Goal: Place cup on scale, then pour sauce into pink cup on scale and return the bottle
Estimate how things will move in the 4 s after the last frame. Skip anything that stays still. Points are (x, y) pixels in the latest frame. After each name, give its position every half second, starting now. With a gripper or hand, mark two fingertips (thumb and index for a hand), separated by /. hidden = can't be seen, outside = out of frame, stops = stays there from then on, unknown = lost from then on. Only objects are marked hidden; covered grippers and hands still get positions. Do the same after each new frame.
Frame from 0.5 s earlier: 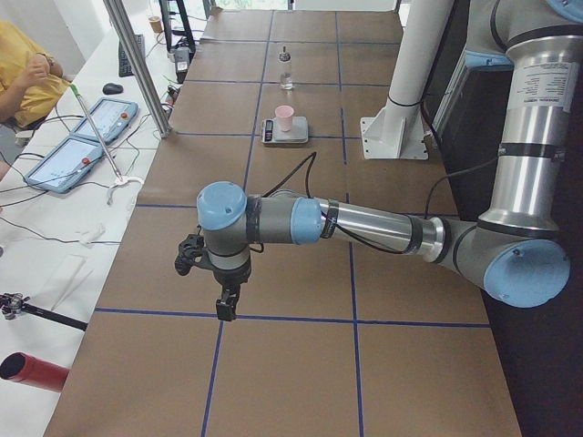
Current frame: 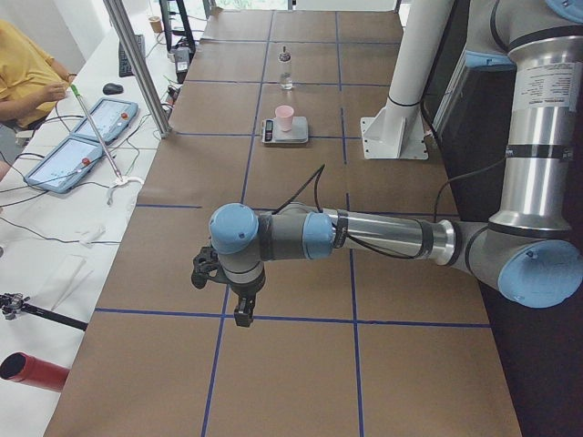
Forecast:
human hand on the left: (64, 84)/(68, 86) (67, 84)/(71, 88) (70, 85)/(73, 89) (71, 85)/(74, 90) (71, 88)/(74, 93) (70, 95)/(74, 101) (71, 98)/(76, 104) stops
robot's left gripper: (249, 319)/(257, 285) (254, 325)/(262, 290) (254, 325)/(261, 290) (250, 322)/(256, 287) (248, 319)/(256, 285) (256, 323)/(261, 289) (262, 325)/(267, 291) stops

